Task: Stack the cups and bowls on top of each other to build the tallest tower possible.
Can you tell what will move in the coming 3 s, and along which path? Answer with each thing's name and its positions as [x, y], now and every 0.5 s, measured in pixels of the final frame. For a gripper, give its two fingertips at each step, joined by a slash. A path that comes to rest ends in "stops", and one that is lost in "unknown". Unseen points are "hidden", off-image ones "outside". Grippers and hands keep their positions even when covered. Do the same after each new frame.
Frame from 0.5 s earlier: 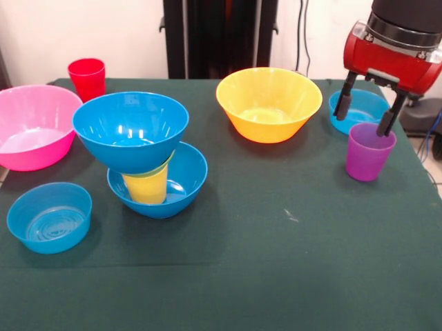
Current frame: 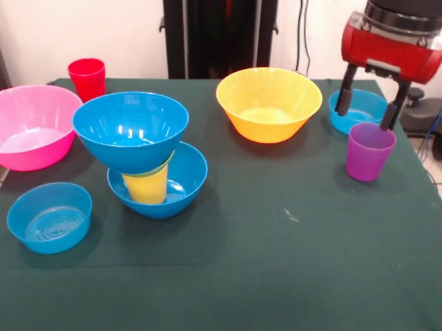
gripper: [380, 130]/[347, 118] [374, 113]/[338, 102] [384, 107]/[347, 97] [392, 108]/[355, 98] [386, 111]/[351, 101] [384, 121]/[349, 112] [374, 129]/[340, 120]

